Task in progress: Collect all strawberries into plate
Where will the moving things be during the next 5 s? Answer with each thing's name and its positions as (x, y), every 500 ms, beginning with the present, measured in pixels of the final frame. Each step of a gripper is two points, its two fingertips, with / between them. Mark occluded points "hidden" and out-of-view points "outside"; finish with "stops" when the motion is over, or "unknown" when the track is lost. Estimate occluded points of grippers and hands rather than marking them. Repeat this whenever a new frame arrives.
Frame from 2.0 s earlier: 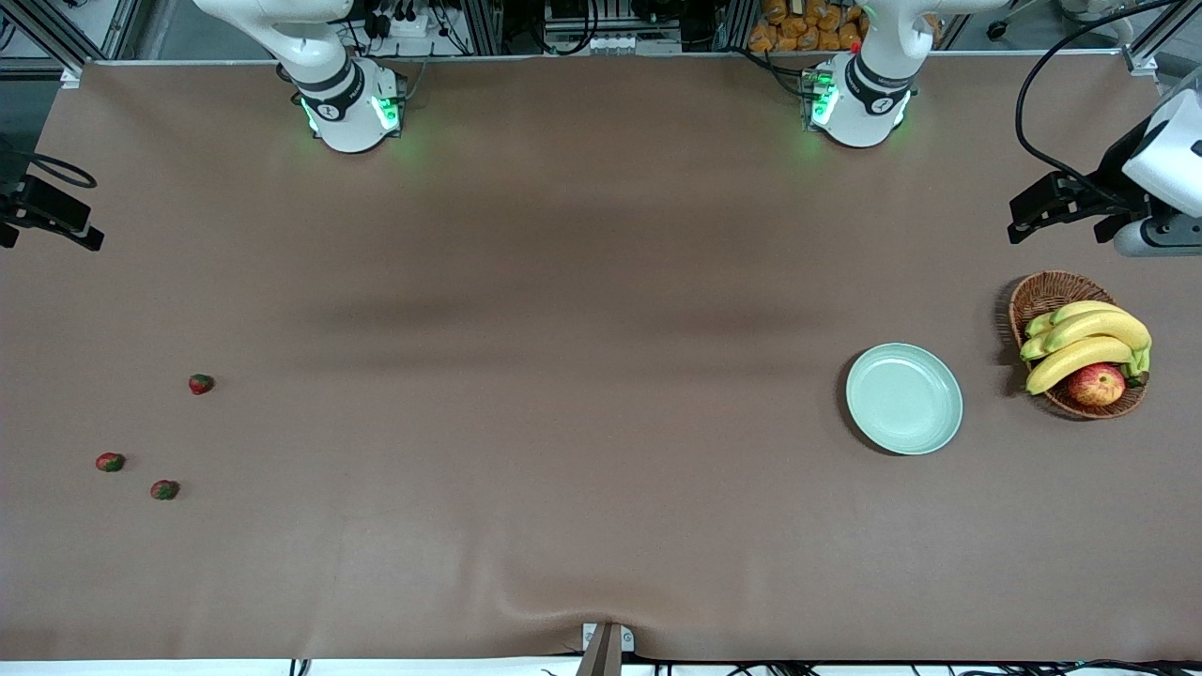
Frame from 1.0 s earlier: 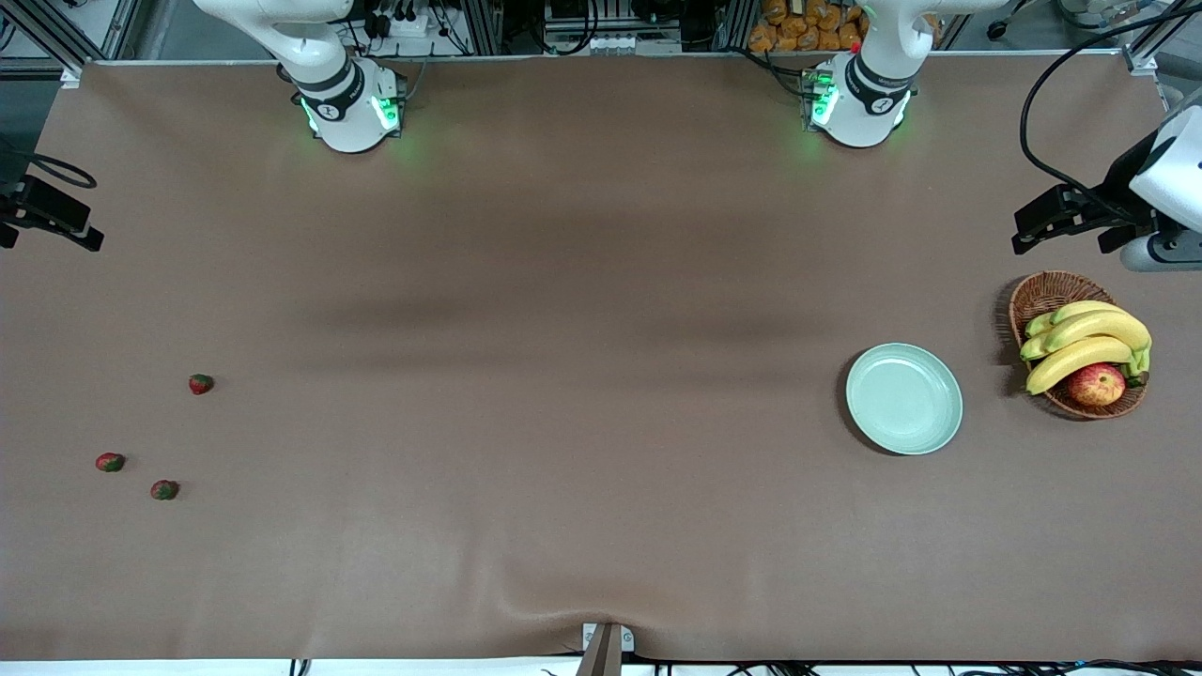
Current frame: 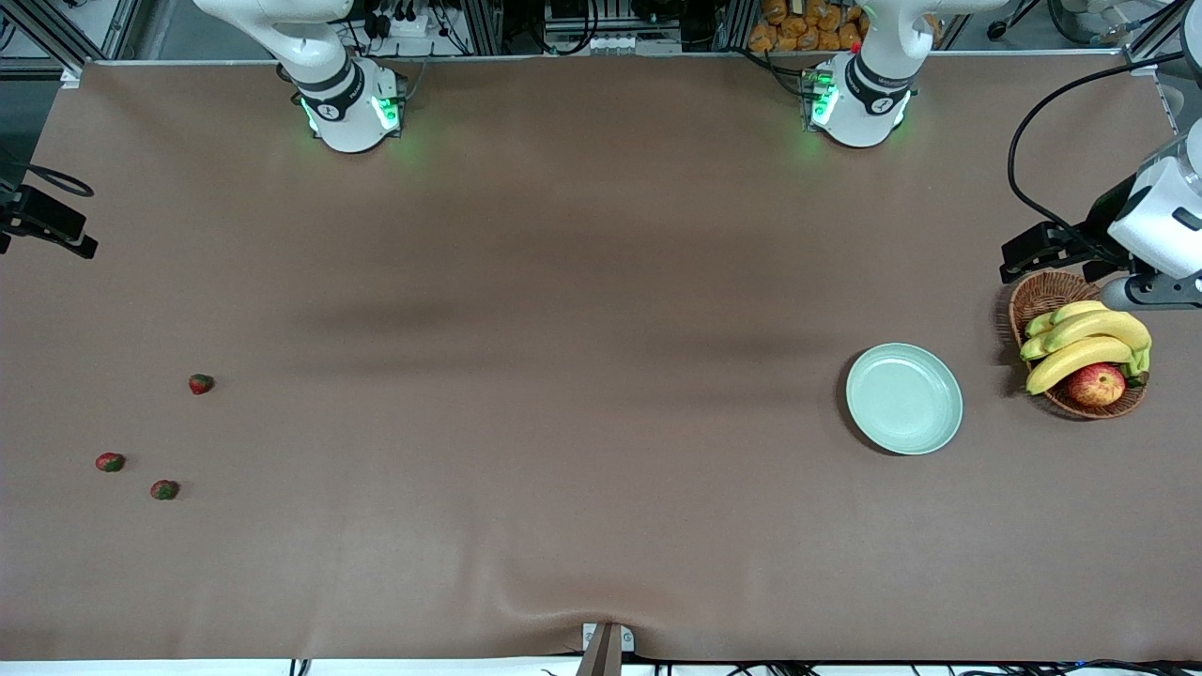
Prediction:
strawberry: (201, 383) (201, 383) (201, 383) (201, 383) (201, 383) hidden hidden (205, 385) (238, 402) (375, 407) hidden
robot's left gripper: (1006, 277)/(1082, 275) (1006, 277)/(1083, 275) (1006, 277)/(1082, 275) (1002, 275)/(1076, 274) (997, 275)/(1070, 273) (1002, 276)/(1074, 273) (1016, 272)/(1088, 268) (1004, 267)/(1077, 264) (1008, 252)/(1082, 249) (1004, 253)/(1077, 250) (972, 285)/(1041, 284)
robot's right gripper: (10, 247)/(91, 251) (17, 280)/(95, 288) (35, 338)/(104, 344) (98, 374)/(156, 379) (149, 372)/(198, 378) (171, 376)/(216, 384) (182, 377)/(218, 383) (199, 376)/(214, 378) (226, 396)/(243, 394) (361, 409)/(378, 402) (518, 397)/(535, 389)

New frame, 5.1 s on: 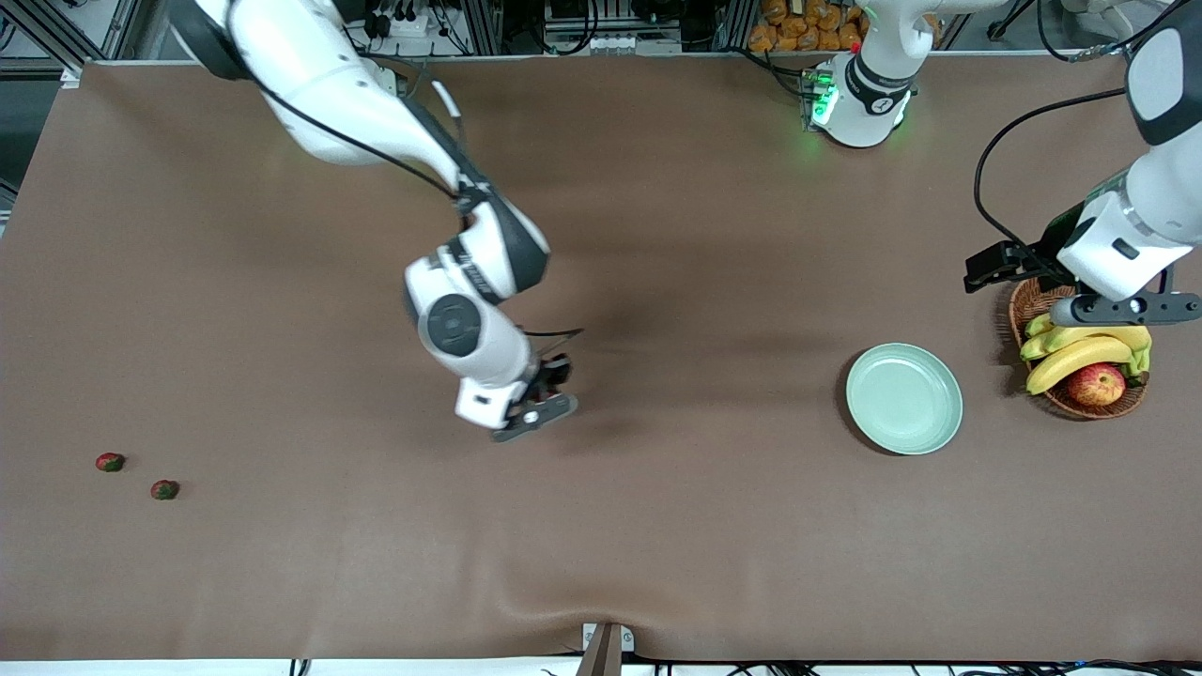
robot's left gripper: (970, 287)/(1038, 285) (964, 296)/(1031, 294) (952, 303)/(1019, 303) (842, 342)/(904, 342) (689, 370)/(745, 362) (627, 386)/(674, 373) (610, 379)/(651, 369) (621, 381)/(638, 376) (685, 412)/(699, 405) (863, 417)/(879, 410) (899, 411)/(917, 404)
robot's right gripper: (535, 396)/(551, 388) (617, 370)/(633, 365) (614, 381)/(653, 368) (490, 434)/(544, 431) (296, 477)/(350, 482) (167, 479)/(223, 467) (138, 496)/(191, 466) (122, 508)/(166, 465) (136, 510)/(175, 466) (146, 507)/(177, 471) (155, 511)/(169, 495)

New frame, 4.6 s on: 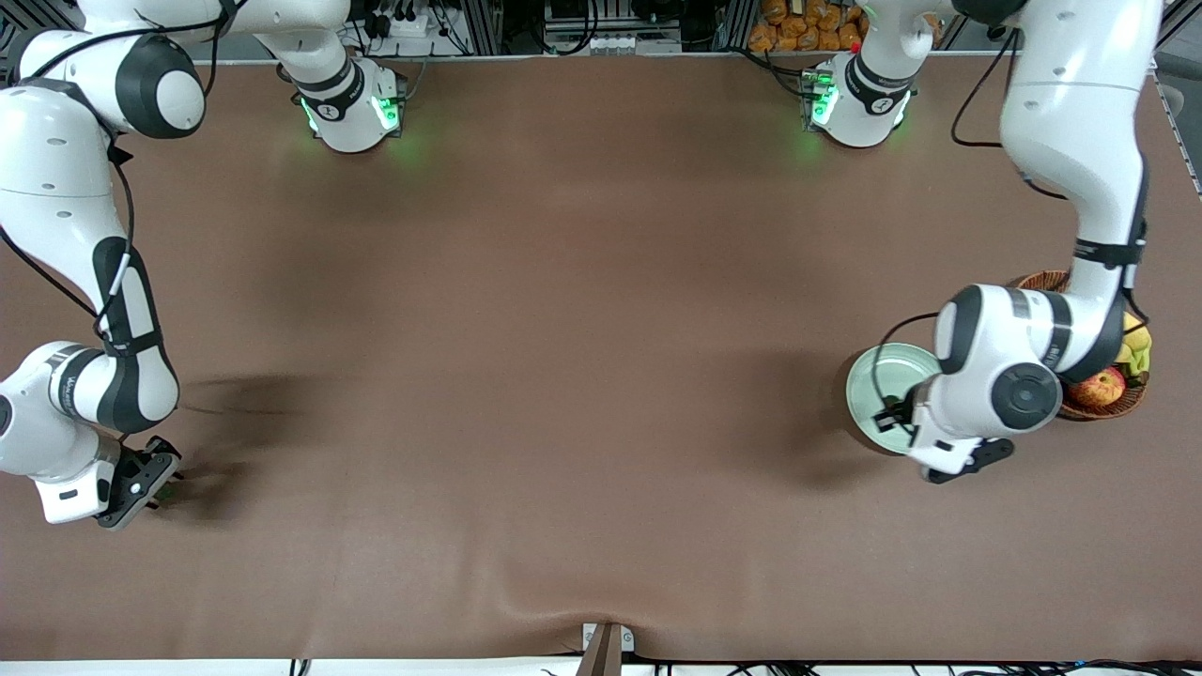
robot's left gripper: (889, 415)/(905, 408) (895, 413)/(920, 403) (913, 429)/(965, 407) (922, 404)/(983, 382) (909, 392)/(970, 372) (903, 388)/(965, 371) (875, 383)/(937, 365) (737, 377)/(791, 357) (618, 387)/(666, 367) (601, 386)/(643, 370) (598, 378)/(627, 366)
robot's right gripper: (151, 504)/(174, 476) (159, 519)/(173, 503) (245, 526)/(261, 509) (395, 494)/(411, 481) (542, 420)/(560, 414) (604, 369)/(620, 367) (593, 375)/(630, 370) (497, 415)/(551, 419) (318, 447)/(373, 457) (194, 435)/(248, 442) (112, 432)/(163, 437)

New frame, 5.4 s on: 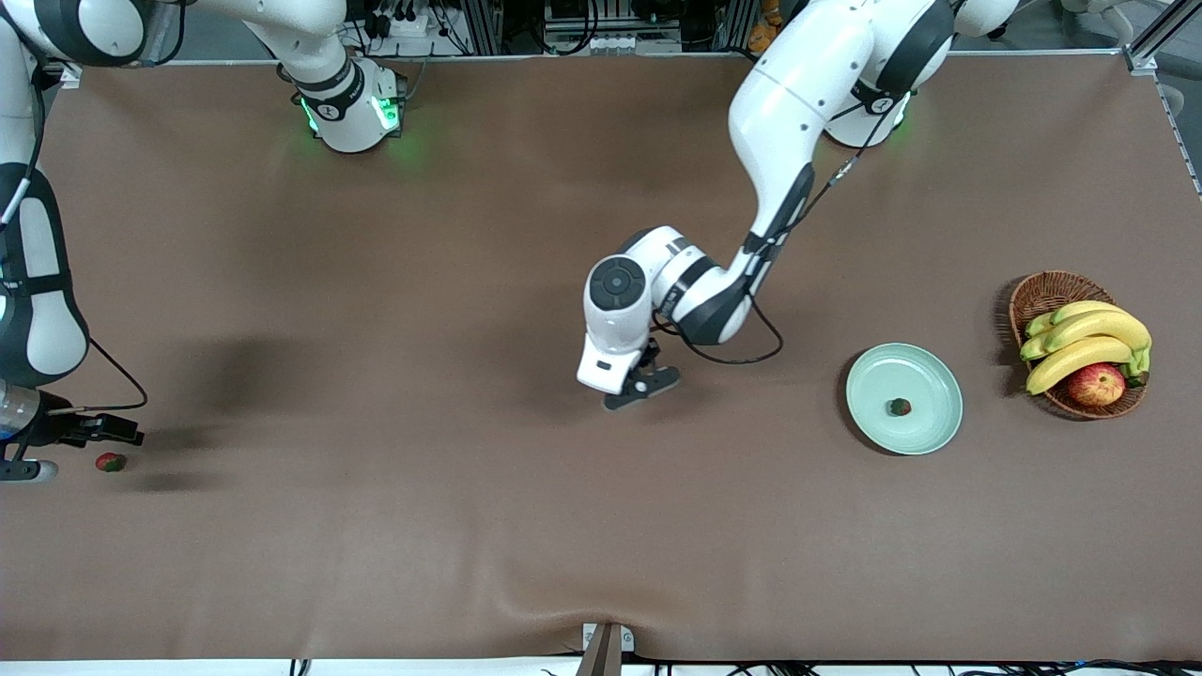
strawberry: (111, 462) (111, 462) (111, 462) (111, 462) (111, 462) (120, 466) (176, 494) hidden hidden hidden hidden
robot's left gripper: (612, 381)/(627, 374) (754, 401)/(771, 392) (873, 390)/(889, 382) (887, 392)/(913, 381) (921, 388)/(974, 365) (892, 373)/(954, 354) (832, 366)/(893, 350) (818, 373)/(877, 355) (811, 378)/(868, 360) (799, 375)/(852, 357) (749, 374)/(798, 353)
robot's right gripper: (85, 441)/(137, 439) (72, 460)/(127, 437) (70, 474)/(120, 437) (81, 477)/(126, 438) (86, 476)/(124, 442) (94, 477)/(110, 463) (154, 510)/(169, 493) (328, 484)/(342, 469) (500, 412)/(517, 404) (585, 373)/(602, 370) (613, 368)/(636, 364)

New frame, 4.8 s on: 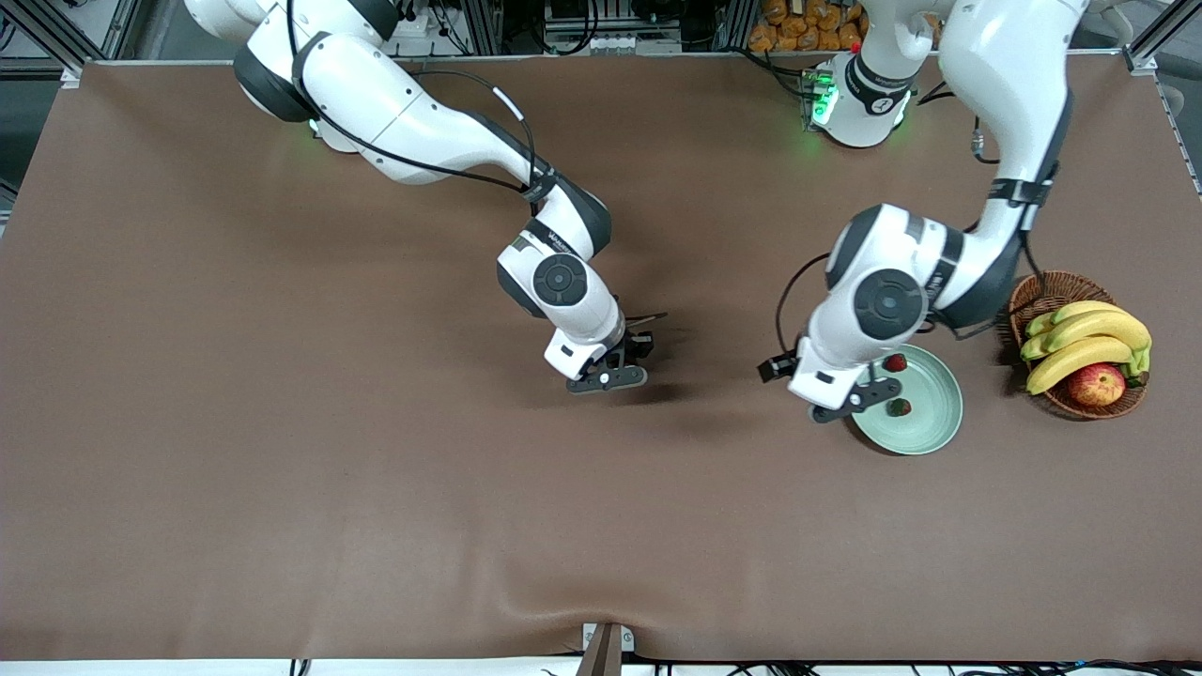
robot's left gripper: (773, 374)/(824, 355) (685, 373)/(733, 349) (618, 375)/(661, 352) (609, 371)/(637, 356) (638, 378)/(653, 370) (804, 403)/(821, 396) (880, 386)/(897, 383) (887, 392)/(936, 381) (988, 344)/(1060, 323) (1013, 283)/(1090, 267) (998, 247)/(1075, 239)
robot's right gripper: (617, 363)/(633, 361) (575, 389)/(621, 385) (443, 422)/(501, 420) (287, 403)/(351, 400) (111, 350)/(182, 344) (58, 266)/(129, 264) (55, 235)/(127, 238) (41, 228)/(117, 229) (19, 225)/(99, 228) stops

